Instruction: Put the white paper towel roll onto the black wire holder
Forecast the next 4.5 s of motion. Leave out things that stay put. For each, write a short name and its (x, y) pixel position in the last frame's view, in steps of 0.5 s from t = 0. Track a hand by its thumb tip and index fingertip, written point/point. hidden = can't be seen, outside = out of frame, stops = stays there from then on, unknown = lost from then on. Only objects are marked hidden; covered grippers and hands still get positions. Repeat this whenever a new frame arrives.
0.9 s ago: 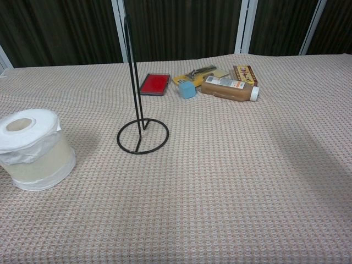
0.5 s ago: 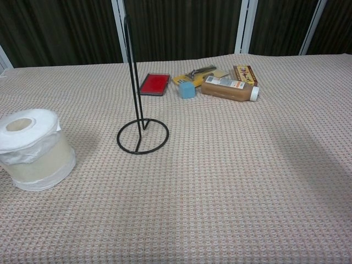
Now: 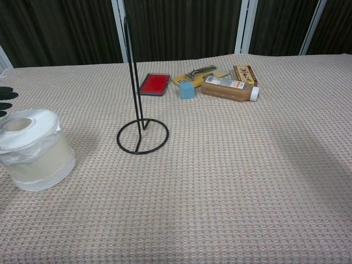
white paper towel roll: (33, 150) (32, 146) (28, 135) (12, 69) (52, 14) (113, 0) (130, 4) (131, 16) (130, 79) (128, 116)
black wire holder: (139, 101) (139, 101) (139, 101) (139, 101) (139, 101) (139, 101) (139, 101) (140, 101) (133, 102) (129, 103)
left robot hand: (0, 162)/(18, 95) (25, 156)/(31, 102) (20, 139)/(24, 98) outside outside outside outside (128, 3)/(137, 0) (120, 3)/(129, 0) outside

